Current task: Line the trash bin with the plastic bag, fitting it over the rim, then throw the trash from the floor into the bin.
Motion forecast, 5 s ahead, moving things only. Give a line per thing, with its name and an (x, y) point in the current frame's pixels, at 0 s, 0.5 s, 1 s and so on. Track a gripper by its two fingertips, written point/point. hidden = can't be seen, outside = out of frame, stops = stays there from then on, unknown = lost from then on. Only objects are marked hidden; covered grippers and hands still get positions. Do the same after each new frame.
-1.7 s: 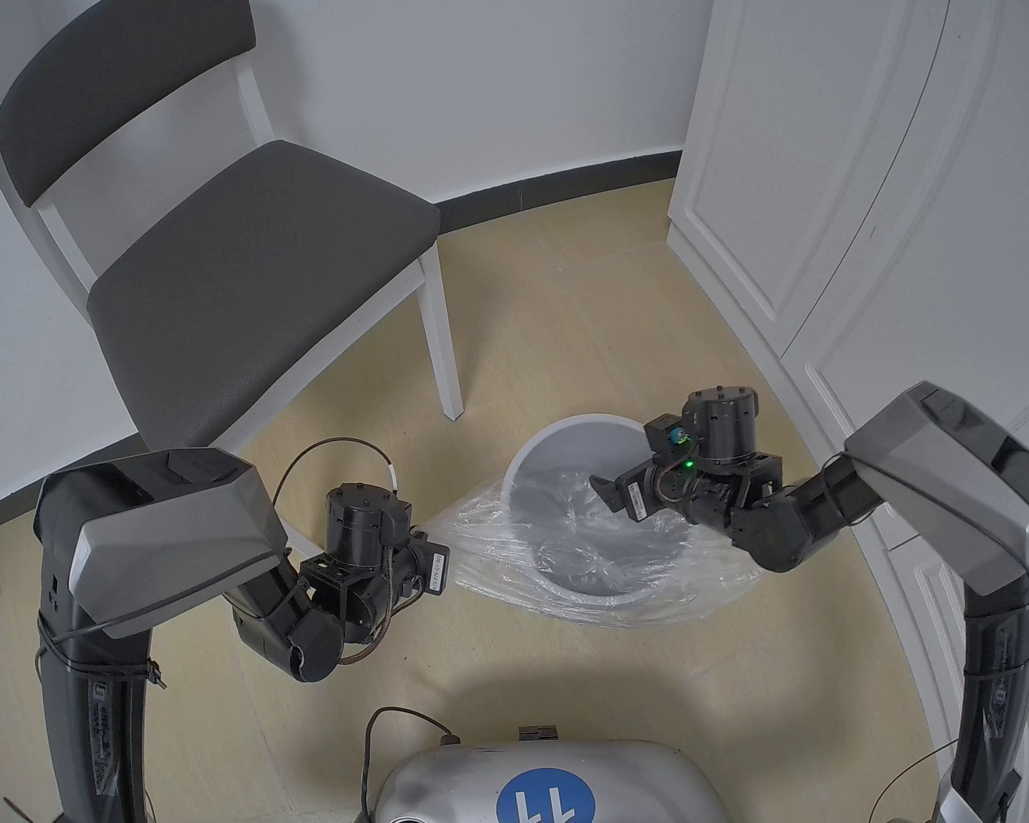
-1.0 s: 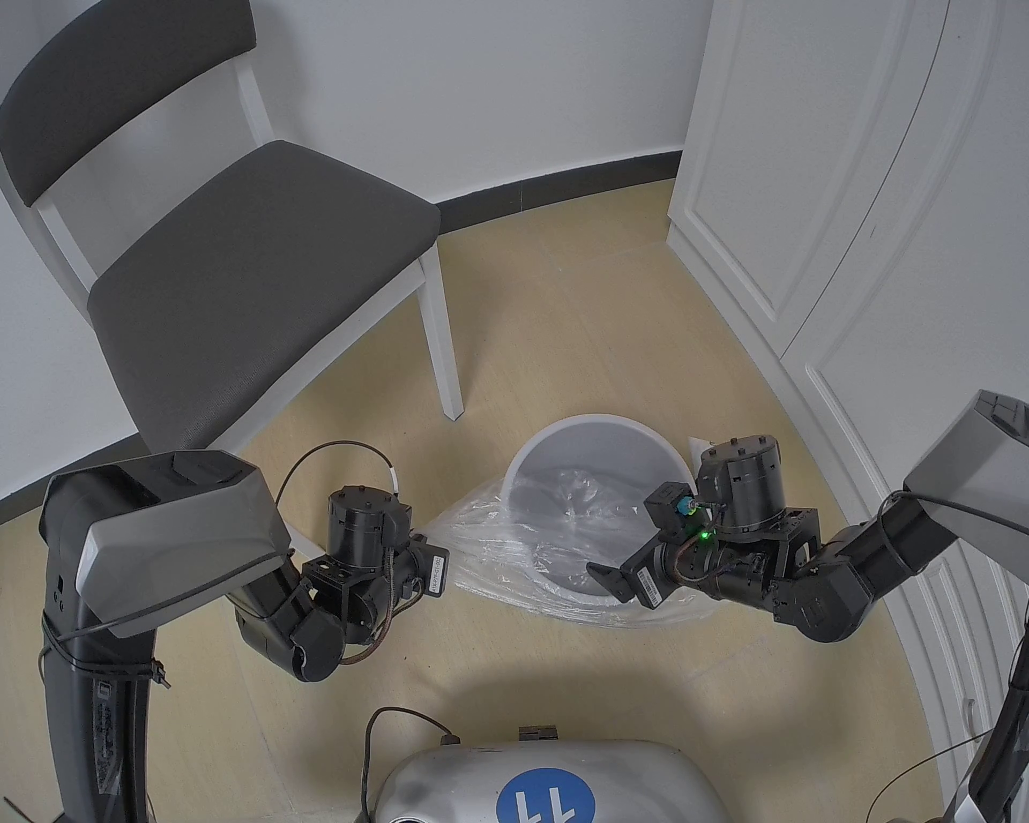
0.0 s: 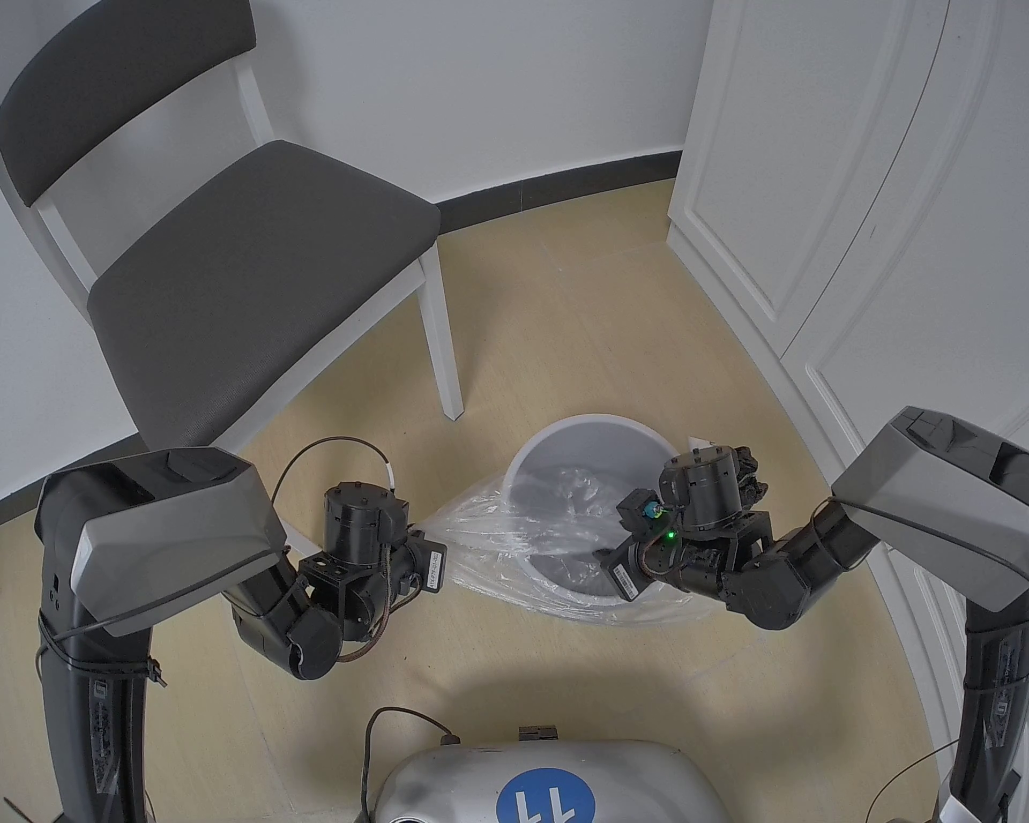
clear plastic bag: (584, 547) (590, 523) (596, 503) stops
robot's left gripper: (416, 532)/(420, 533) (419, 513)/(423, 514) (449, 467)/(453, 467) (461, 450)/(465, 450) (460, 437)/(464, 436) (456, 427)/(460, 427) (457, 419)/(461, 419) stops
robot's right gripper: (597, 549)/(624, 525) (612, 428)/(615, 426) (629, 374)/(632, 372) (626, 374)/(663, 363) (657, 410)/(724, 396) (666, 399)/(732, 409) (685, 420)/(746, 436) (698, 408)/(756, 430) (657, 450)/(721, 463) (684, 444)/(743, 460) (697, 440)/(752, 457)

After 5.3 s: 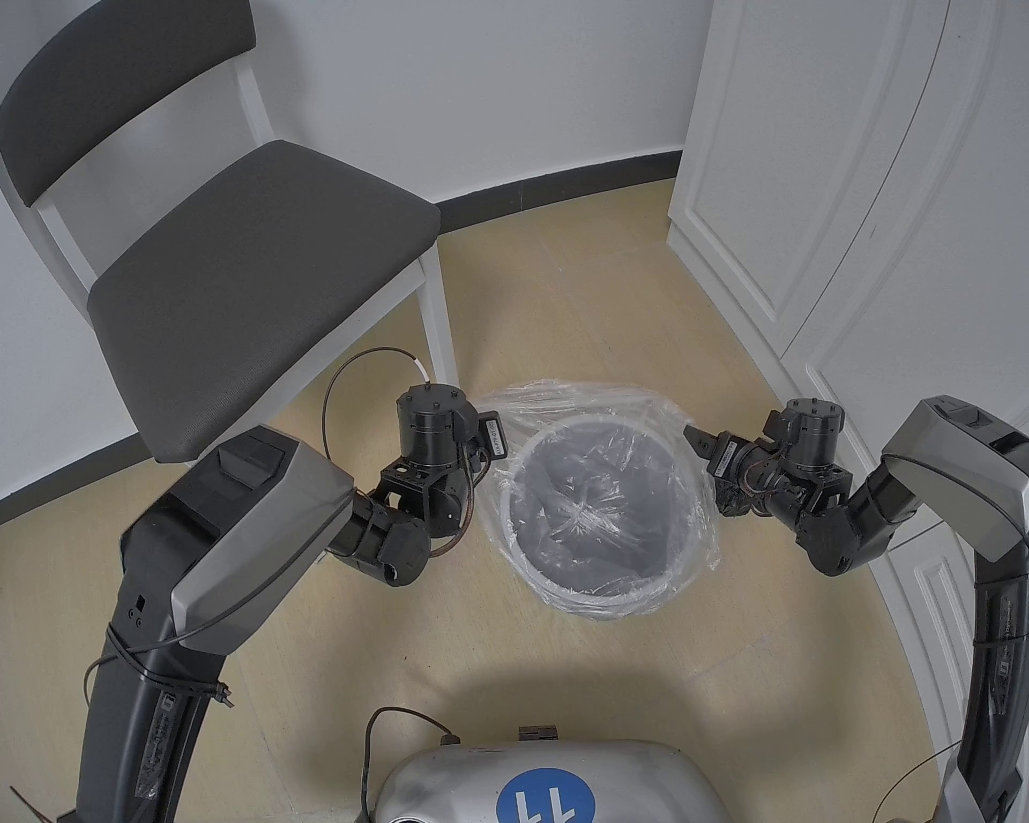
clear plastic bag: (595, 497) (598, 502) (595, 502) (594, 503) (593, 504) (593, 513) (595, 526) stops
robot's left gripper: (464, 413)/(468, 413) (467, 424)/(471, 423) (459, 425)/(463, 424) (427, 441)/(486, 427) (405, 453)/(479, 441) (400, 465)/(472, 454) (408, 499)/(478, 491) (404, 497)/(474, 491) (391, 489)/(466, 485) (391, 483)/(466, 478) (395, 481)/(470, 476)
robot's right gripper: (691, 431)/(745, 451) (688, 434)/(740, 456) (687, 431)/(737, 454) (687, 438)/(738, 460) (693, 438)/(744, 459) (692, 452)/(743, 471) (689, 480)/(739, 497) (698, 480)/(751, 491) (723, 523)/(777, 508) (706, 582)/(755, 548) (677, 593)/(726, 564)

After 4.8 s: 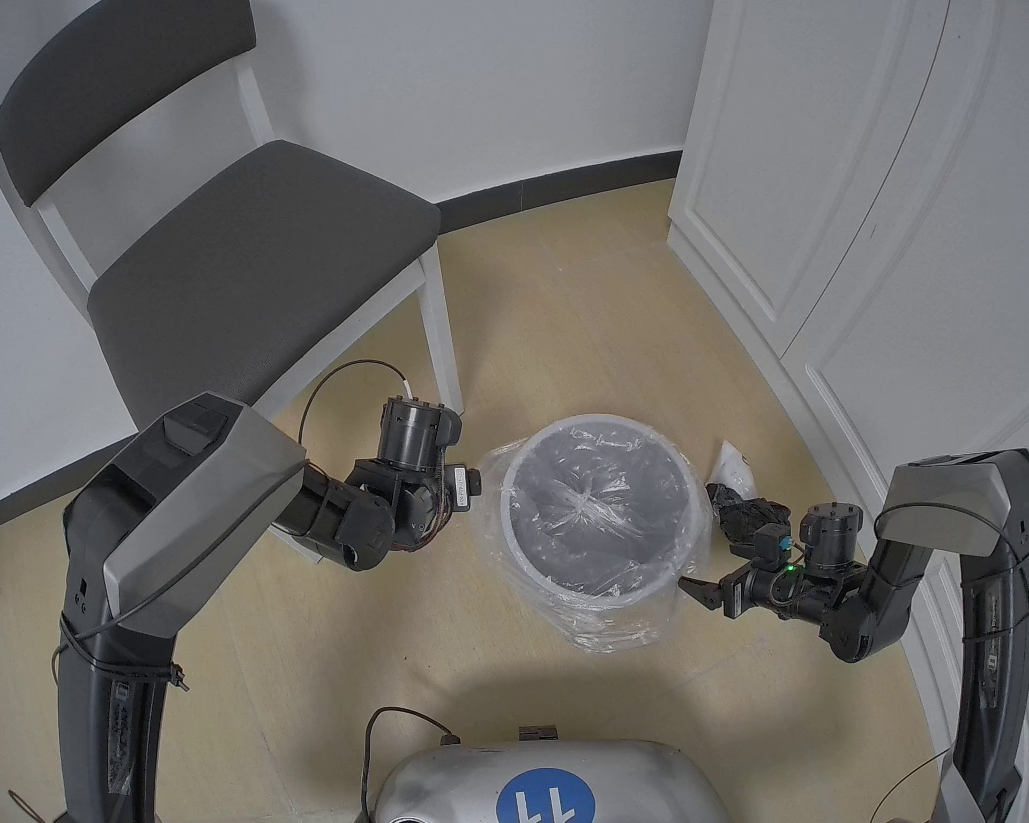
robot's left gripper: (393, 481)/(468, 477) (397, 478)/(473, 473) (404, 472)/(488, 473) (487, 468)/(581, 496) (532, 510)/(612, 546) (560, 535)/(636, 572) (577, 572)/(654, 610) (573, 518)/(654, 553) (572, 501)/(646, 534) (599, 530)/(674, 565) (601, 547)/(676, 581)
robot's right gripper: (683, 580)/(733, 549) (677, 605)/(727, 579) (699, 603)/(751, 569) (749, 535)/(805, 500) (781, 505)/(838, 472) stops

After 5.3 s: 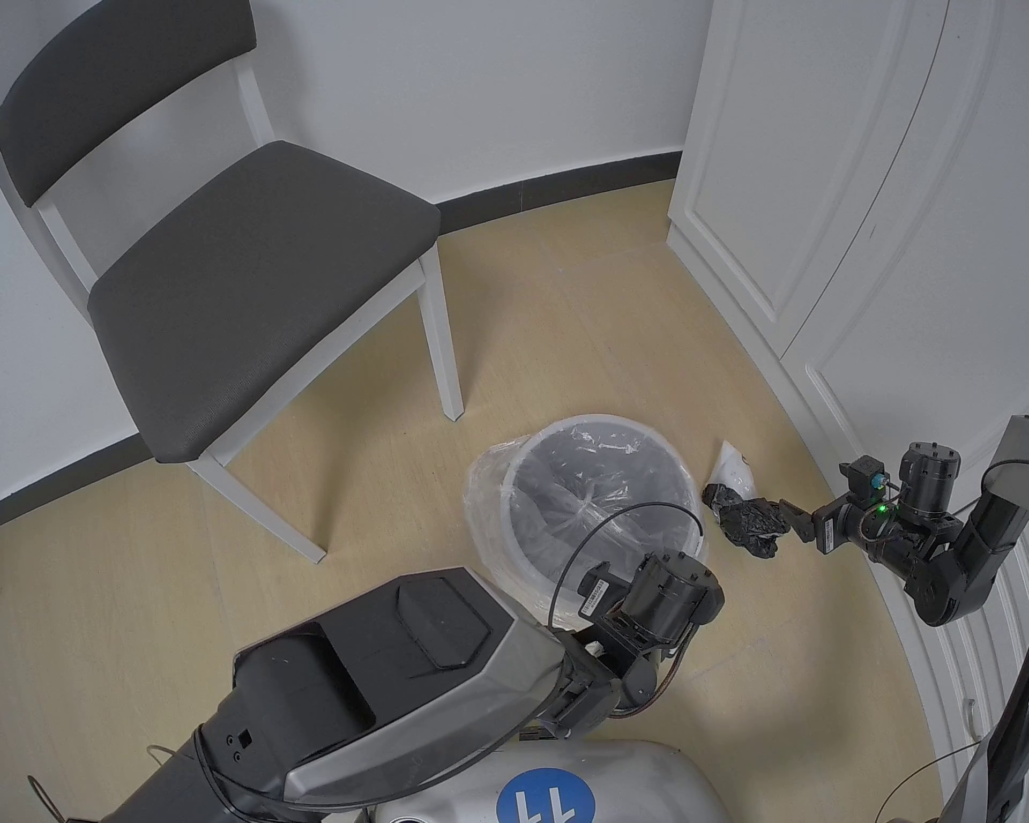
robot's left gripper: (605, 570)/(678, 604) (608, 581)/(684, 615) (570, 571)/(663, 600) (351, 554)/(455, 569) (258, 527)/(356, 526) (252, 531)/(350, 534) (259, 545)/(357, 553) (257, 546)/(355, 553) (251, 545)/(348, 552) (246, 530)/(344, 537) (244, 526)/(342, 536)
robot's right gripper: (785, 503)/(841, 469) (784, 505)/(841, 470) (783, 514)/(838, 476) (813, 539)/(866, 527) (815, 544)/(870, 533) (816, 581)/(875, 577) (818, 531)/(874, 545) (812, 541)/(865, 555) (806, 566)/(860, 577) (815, 558)/(869, 567) (833, 545)/(885, 555)

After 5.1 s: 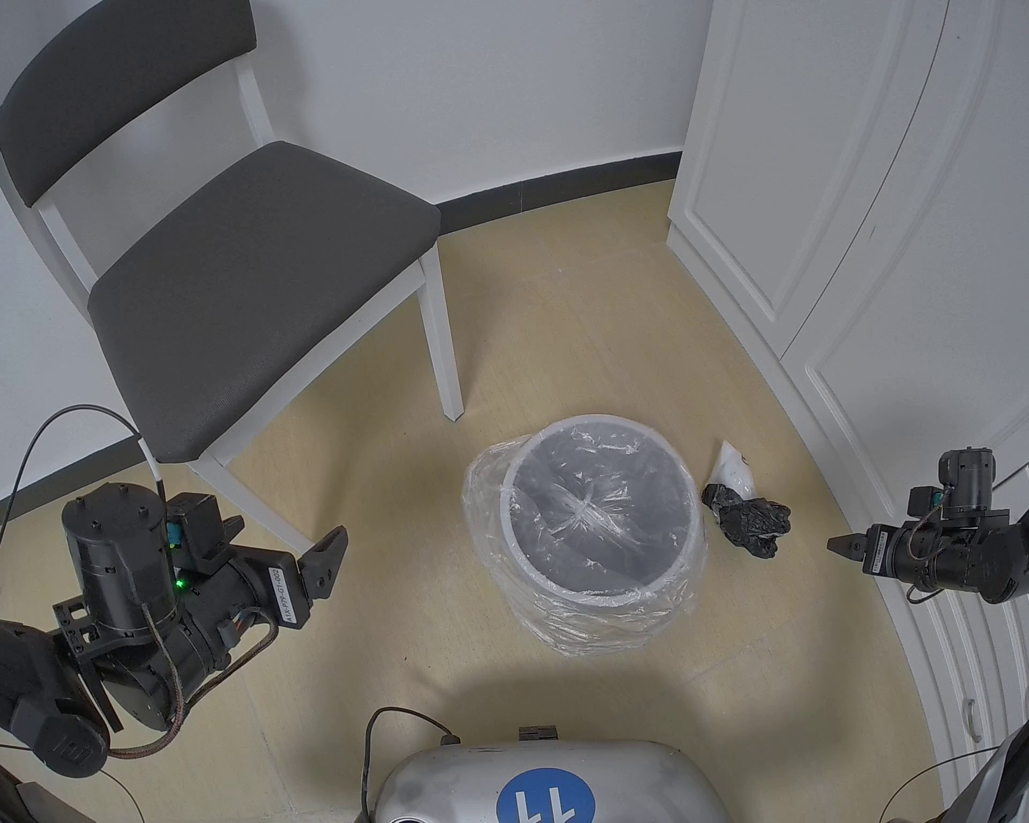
robot's left gripper: (243, 526)/(341, 536) (239, 524)/(338, 540) (239, 534)/(336, 550) (237, 533)/(333, 548) (234, 534)/(331, 554) (232, 533)/(329, 554) (235, 543)/(330, 563) (237, 549)/(330, 568) (236, 548)/(329, 567) (235, 543)/(328, 561) (241, 542)/(334, 560)
robot's right gripper: (834, 545)/(886, 555) (836, 488)/(890, 487) (794, 476)/(842, 481) (756, 491)/(797, 503) (758, 498)/(804, 504) (760, 509)/(807, 519) (752, 508)/(798, 521) (753, 506)/(800, 517) (738, 509)/(783, 520) (746, 514)/(768, 519) (754, 518)/(757, 518)

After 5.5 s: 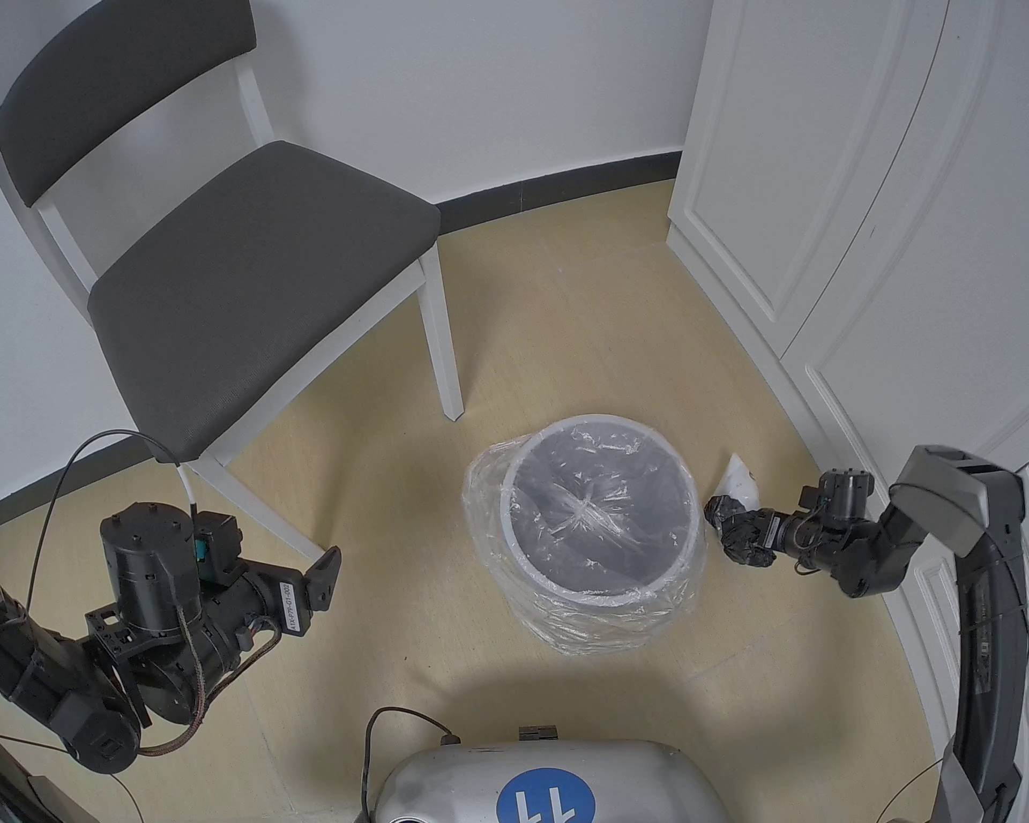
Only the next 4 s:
crumpled black and white trash: (744, 518) (773, 474) (696, 452) (647, 496) (619, 525) (620, 522) (616, 515) (609, 522) (601, 529)
robot's left gripper: (241, 538)/(334, 554) (225, 521)/(319, 534) (208, 504)/(301, 515) (205, 502)/(298, 512) (199, 498)/(291, 507) stops
robot's right gripper: (759, 522)/(762, 523) (799, 475)/(801, 476) (739, 449)/(741, 451) (675, 503)/(678, 505) (644, 521)/(647, 524) (649, 519)/(652, 522) (643, 496)/(646, 499) (624, 523)/(627, 526) (618, 527)/(620, 530)

